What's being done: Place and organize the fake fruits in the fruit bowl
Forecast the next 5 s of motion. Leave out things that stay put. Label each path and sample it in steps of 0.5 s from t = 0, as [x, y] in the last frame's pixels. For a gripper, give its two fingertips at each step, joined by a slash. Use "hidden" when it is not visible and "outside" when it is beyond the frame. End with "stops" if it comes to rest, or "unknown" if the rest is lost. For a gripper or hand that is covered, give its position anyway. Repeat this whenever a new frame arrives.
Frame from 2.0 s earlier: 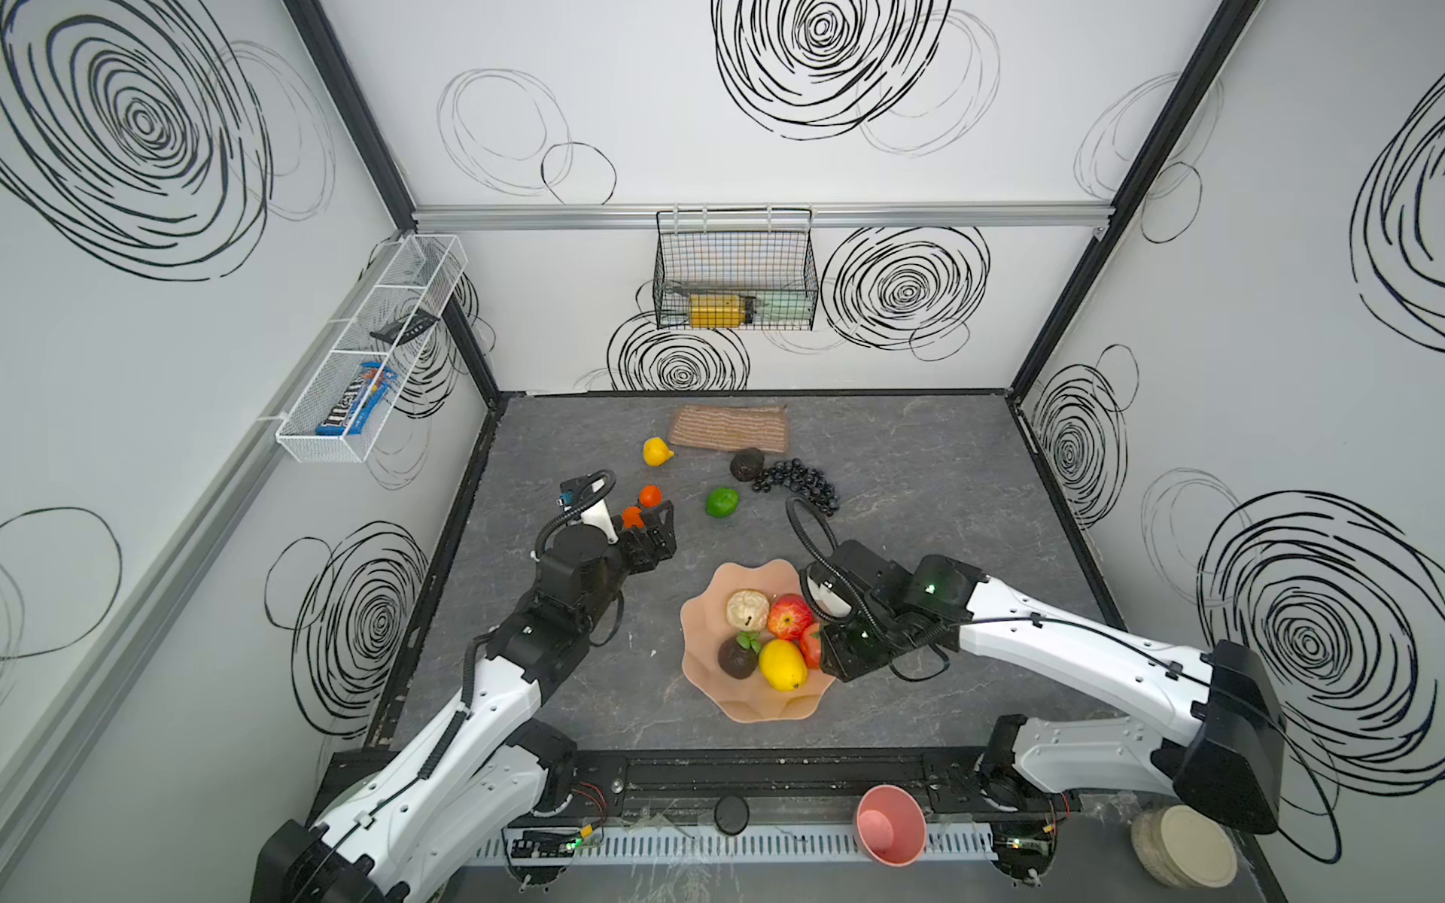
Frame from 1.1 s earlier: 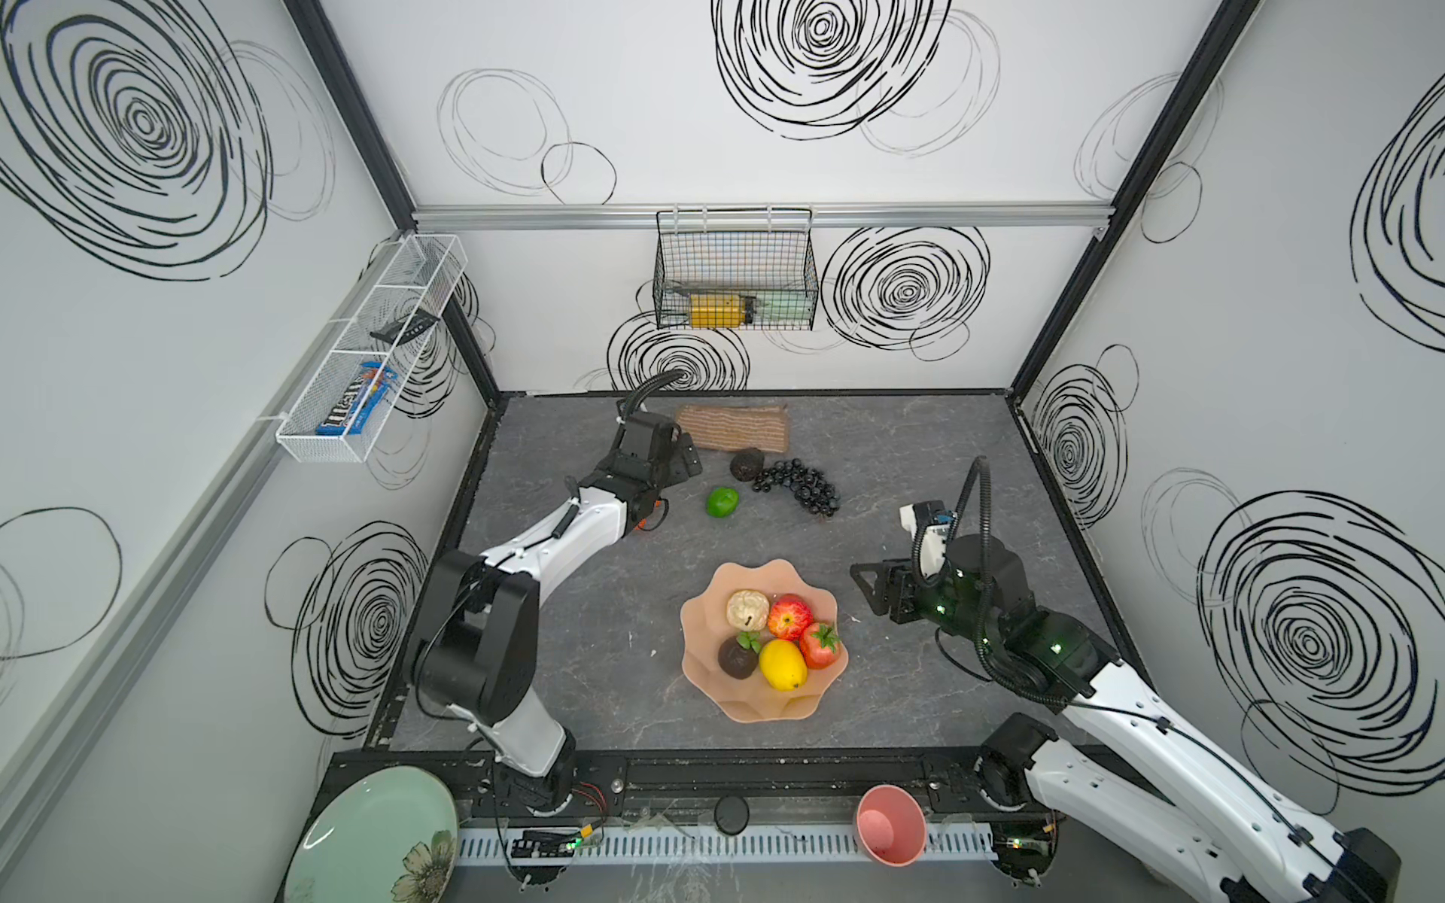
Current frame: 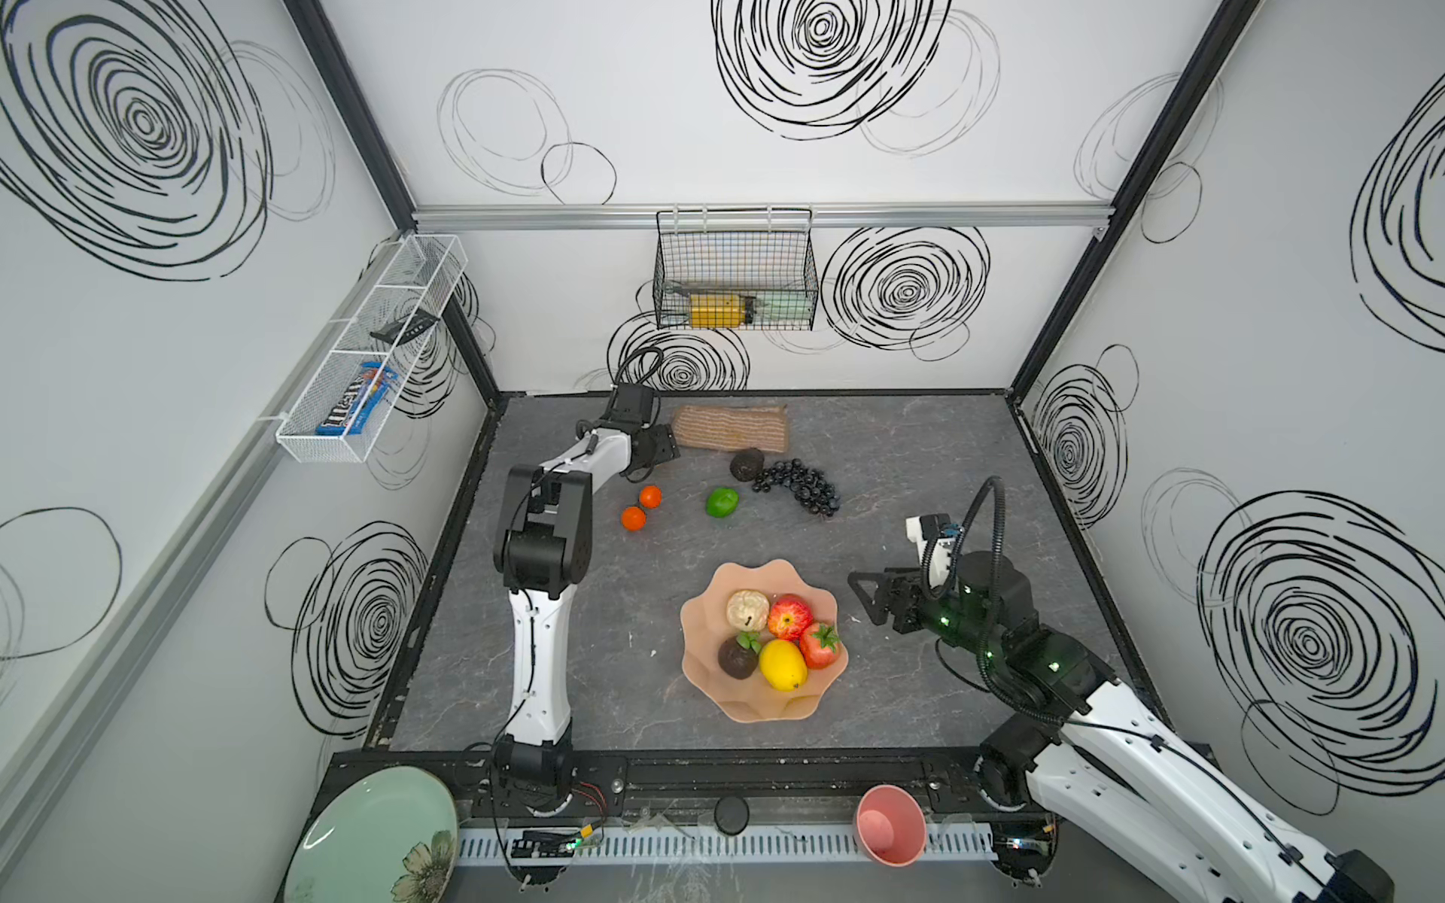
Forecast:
yellow pear: hidden hidden hidden [698, 468] [758, 526] [781, 567] [777, 577] stops
robot's left gripper: [638, 460]/[671, 448] [645, 458]/[667, 450] [638, 464]/[658, 454] [686, 469]/[704, 461] [752, 541]/[770, 540] [770, 572]/[787, 574] [767, 582]/[783, 584] stops
robot's right gripper: [850, 578]/[883, 573] [847, 580]/[881, 576] [845, 581]/[878, 577] [839, 581]/[870, 576] [820, 572]/[845, 560] [780, 606]/[807, 572] [767, 600]/[796, 560] [768, 599]/[795, 561] [763, 602]/[789, 563] stops

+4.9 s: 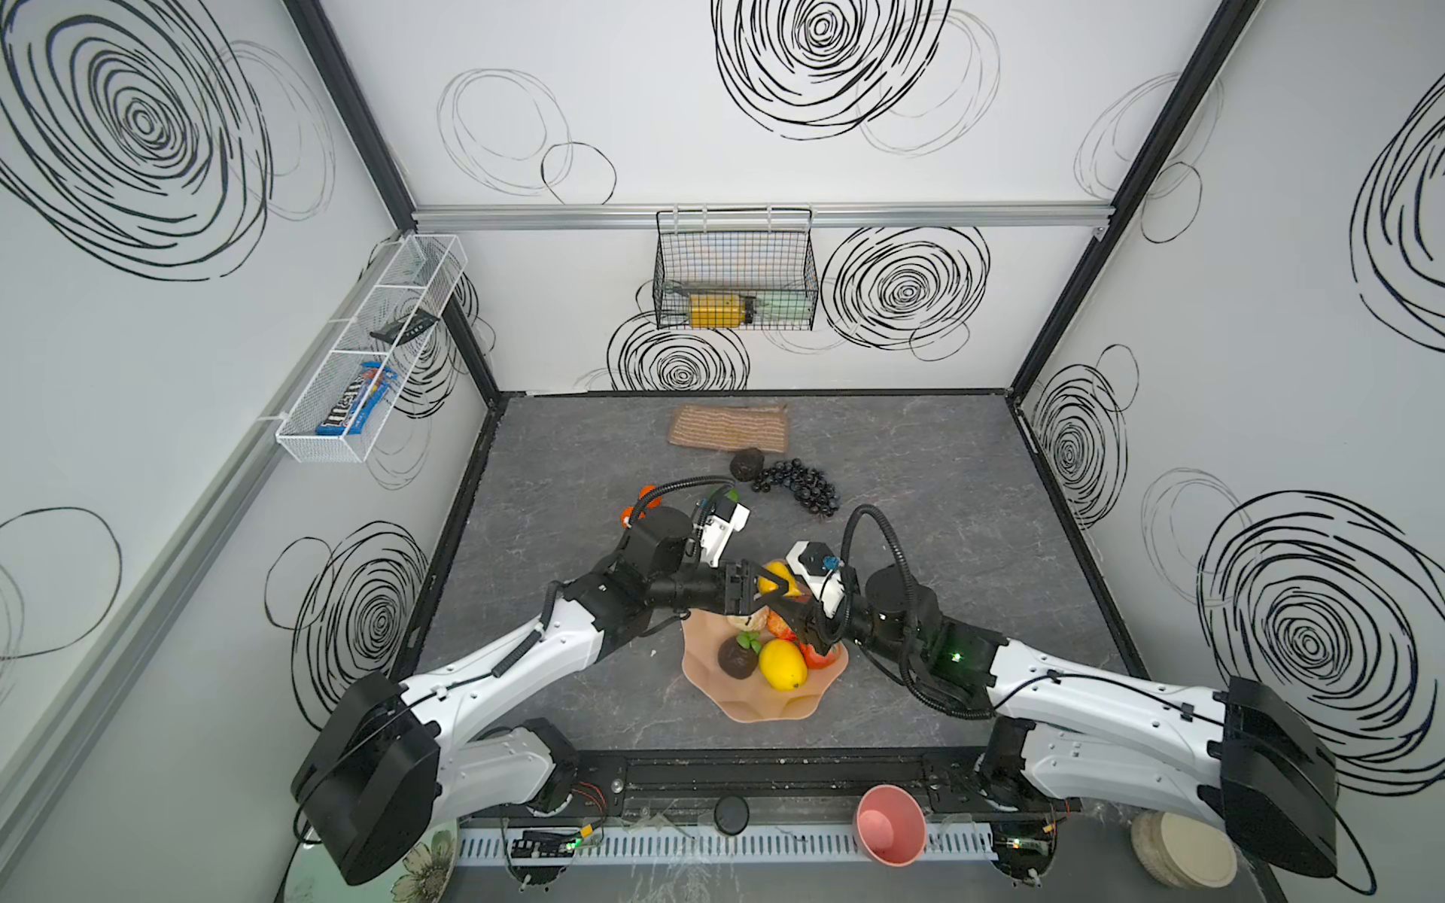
yellow pear: [779, 580] [748, 583] [716, 592] [703, 606] [706, 622] stops
robot's left gripper: [765, 584]/[787, 587] [681, 544]/[713, 541] [592, 506]/[649, 503] [553, 509]/[616, 500] [553, 512]/[616, 504] [553, 512]/[616, 504] [555, 512]/[617, 504] [635, 503]/[686, 501] [691, 488]/[741, 490] [706, 488]/[749, 498] [708, 499]/[740, 508]
robot's right gripper: [767, 596]/[785, 572] [759, 597]/[776, 574] [708, 610]/[724, 586] [694, 626]/[711, 603] [697, 636]/[716, 611] [696, 639]/[719, 608] [693, 632]/[720, 596] [775, 568]/[810, 542] [826, 564]/[861, 546] [837, 569]/[872, 550] [838, 569]/[872, 551]

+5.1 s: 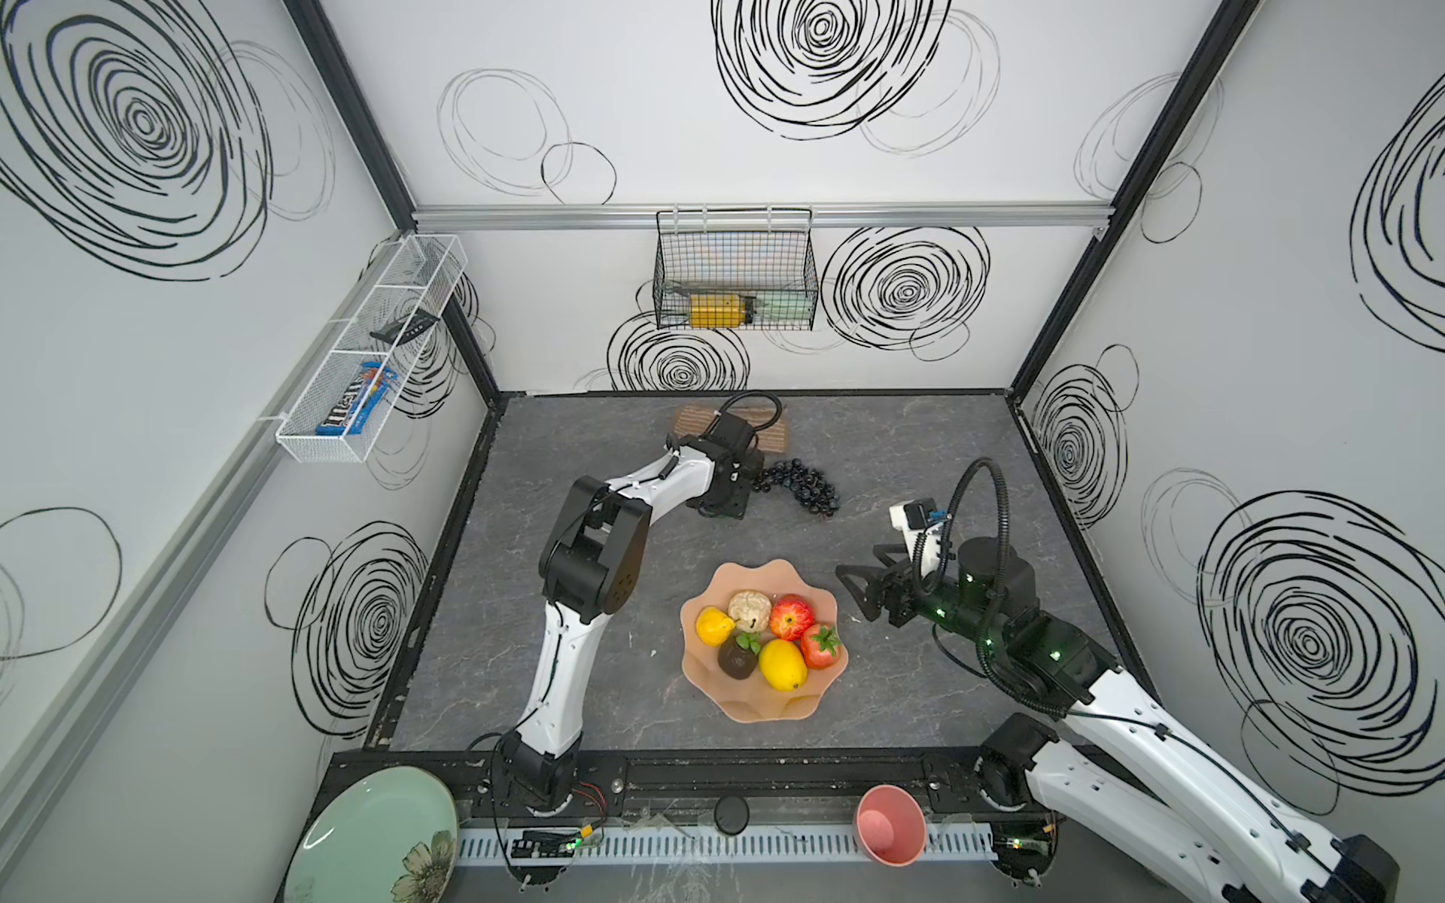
green lime: hidden hidden [786, 533] [805, 559] [824, 578] [830, 584] [827, 585] [815, 576] [786, 567] [772, 578] [774, 580]
robot's left gripper: [709, 501]/[737, 509] [705, 506]/[731, 510] [755, 496]/[781, 507] [804, 550]/[826, 574] [817, 558]/[838, 585] [824, 565]/[843, 593] [809, 555]/[843, 600] [717, 532]/[768, 568] [649, 508]/[705, 527] stops
robot's right gripper: [838, 569]/[873, 551] [838, 570]/[873, 552] [832, 559]/[863, 545] [827, 559]/[852, 550] [820, 566]/[843, 561] [810, 579]/[828, 575] [811, 579]/[827, 575] [802, 572]/[819, 567] [769, 565]/[789, 558] [756, 577]/[778, 568] [756, 578]/[782, 567]

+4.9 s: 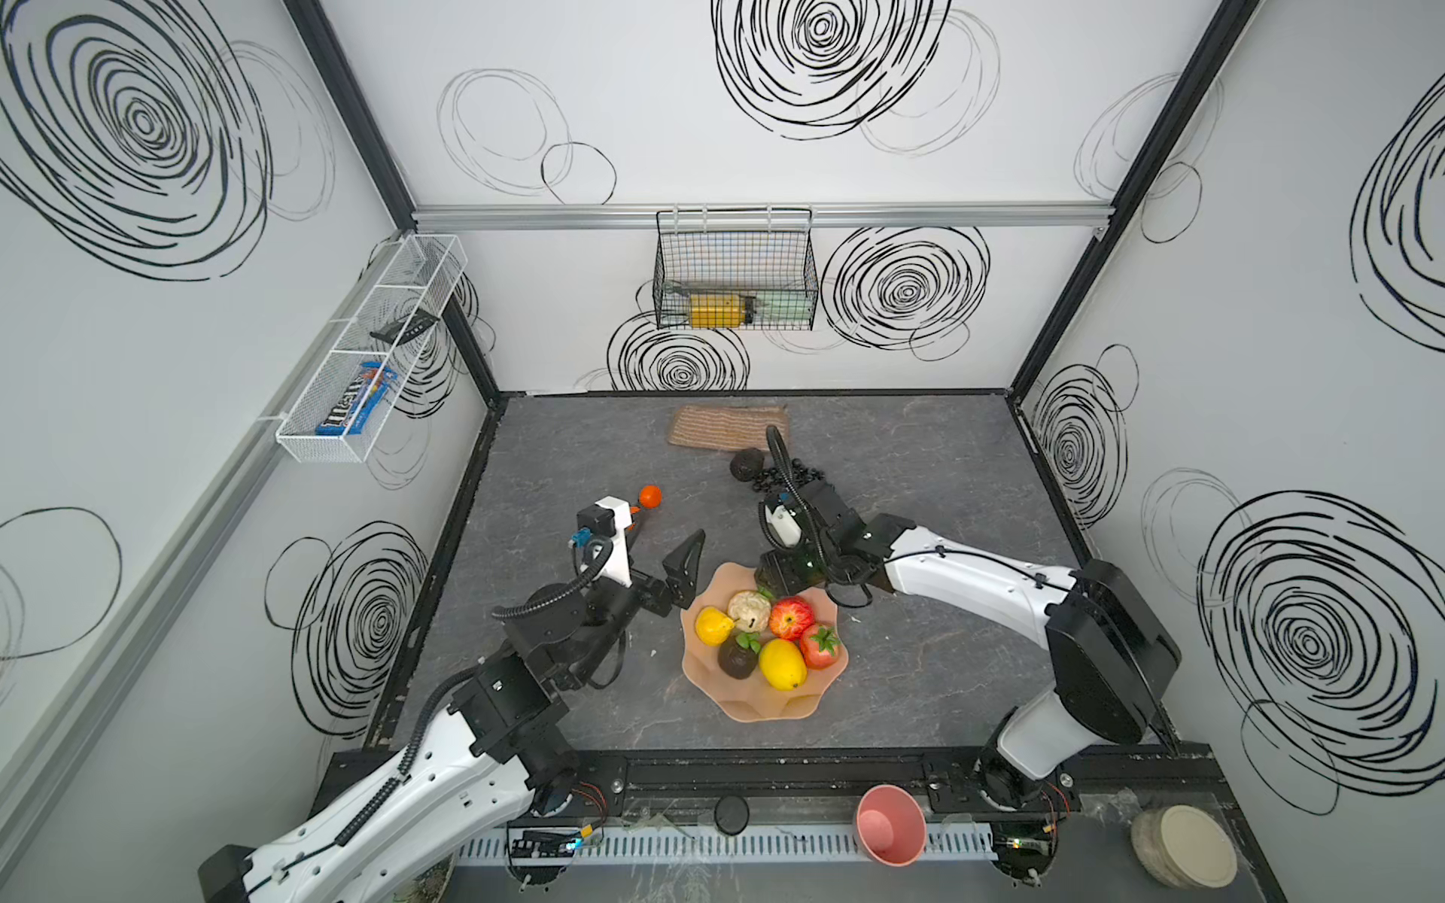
dark avocado: [747, 465] [747, 465] [747, 465] [747, 465] [747, 465] [747, 465] [742, 467] [729, 461] [759, 494] [799, 558] [802, 567]
robot's left gripper: [646, 513]/[701, 530] [644, 512]/[700, 528] [670, 499]/[721, 505] [703, 476]/[749, 471] [722, 467]/[762, 456] [726, 473]/[764, 461] [737, 470]/[759, 462] [722, 469]/[743, 461] [747, 505]/[770, 510] [782, 554]/[804, 577] [801, 568]/[822, 596]
robot's right gripper: [756, 579]/[781, 568] [755, 579]/[785, 566] [781, 545]/[817, 532] [841, 556]/[878, 542] [854, 572]/[890, 559] [852, 575]/[888, 562] [850, 577]/[886, 565] [845, 579]/[880, 567] [834, 563]/[866, 553] [815, 559]/[842, 547] [787, 584]/[813, 572]

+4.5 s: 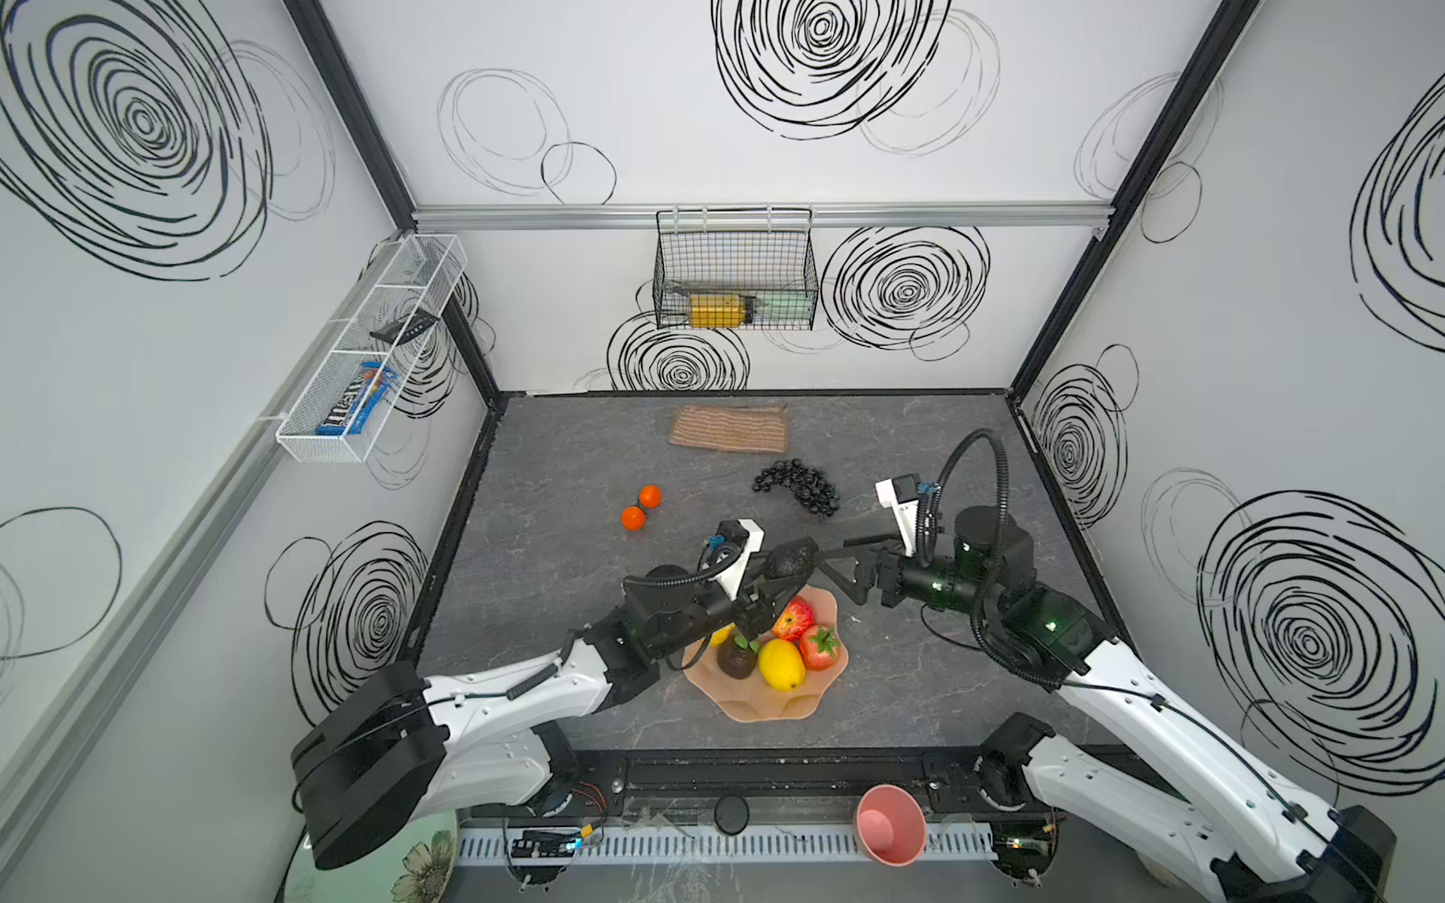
dark avocado: [799, 558] [802, 567] [805, 576] [806, 580] [786, 615] [765, 671] hidden hidden hidden hidden hidden
robot's left gripper: [782, 554]/[804, 577] [801, 568]/[822, 596] [797, 565]/[823, 598] [765, 557]/[803, 600] [632, 510]/[686, 522] [567, 507]/[623, 501] [572, 507]/[627, 504] [573, 508]/[628, 504] [571, 508]/[626, 503] [592, 510]/[643, 504] [606, 524]/[654, 511]
robot's right gripper: [815, 559]/[842, 547] [787, 584]/[813, 572] [790, 581]/[809, 573] [794, 575]/[813, 566] [774, 611]/[795, 595] [747, 677]/[769, 652] [747, 696]/[769, 669] [747, 697]/[772, 666] [745, 699]/[777, 661] [745, 688]/[782, 646] [790, 632]/[830, 598]

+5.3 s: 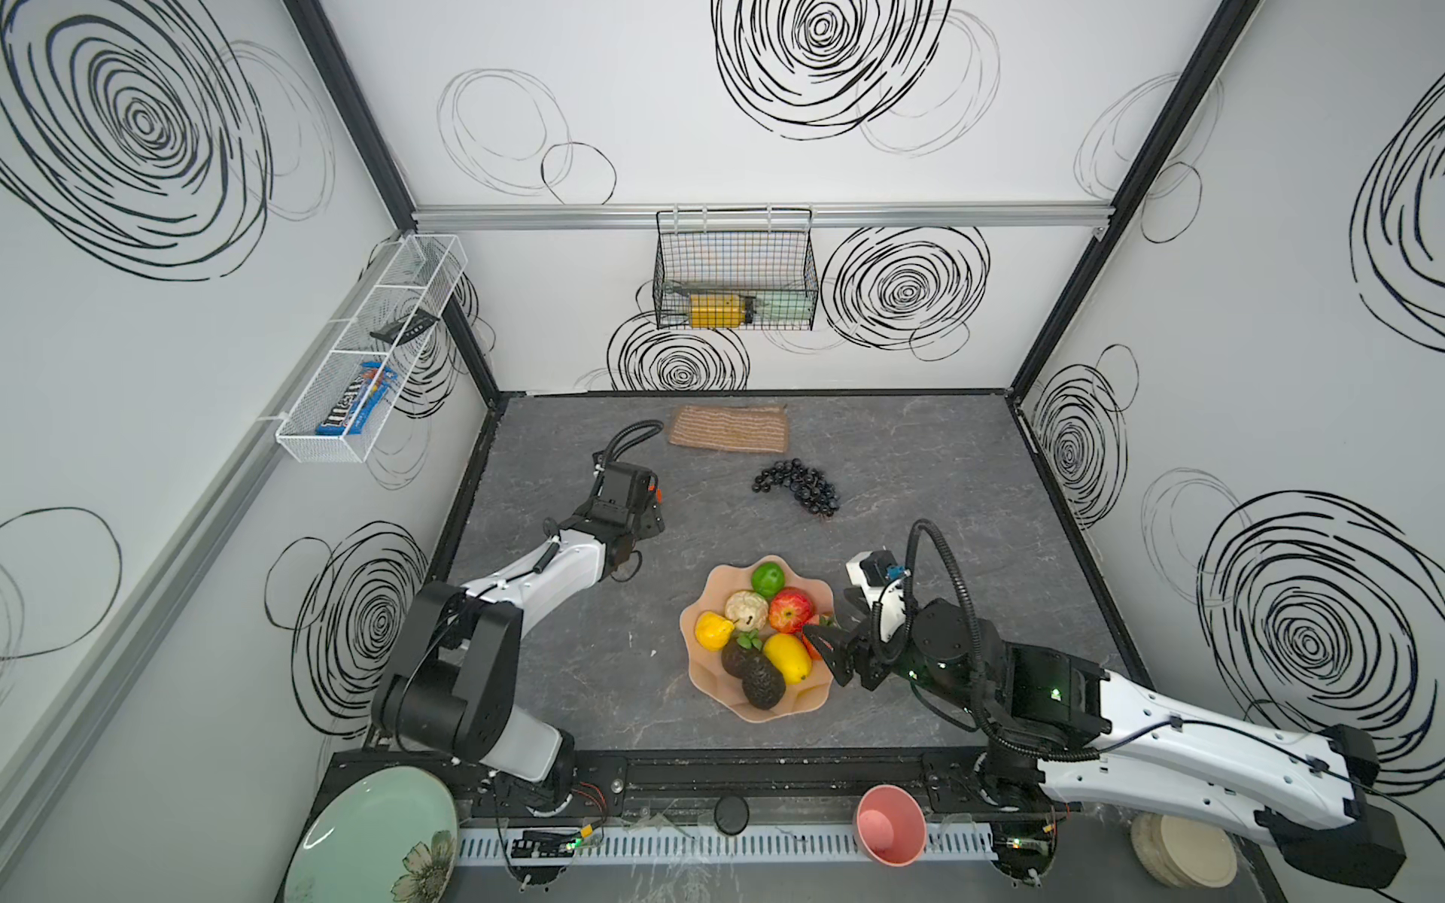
pair of small oranges: [641, 508] [641, 508] [643, 508] [648, 508] [704, 502] [764, 522] [795, 554] [805, 559] [810, 563] stops
robot's left gripper: [608, 520]/[646, 508] [613, 522]/[644, 512] [619, 523]/[640, 515] [629, 520]/[647, 512] [688, 512]/[705, 505] [742, 525]/[759, 528] [772, 547]/[789, 557] [782, 550]/[797, 561] stops
robot's right gripper: [805, 628]/[844, 596] [807, 635]/[845, 602] [803, 636]/[840, 603] [804, 630]/[842, 599] [809, 586]/[843, 569] [808, 561]/[835, 543] [826, 544]/[847, 531] [840, 551]/[852, 547] [838, 548]/[844, 546] stops

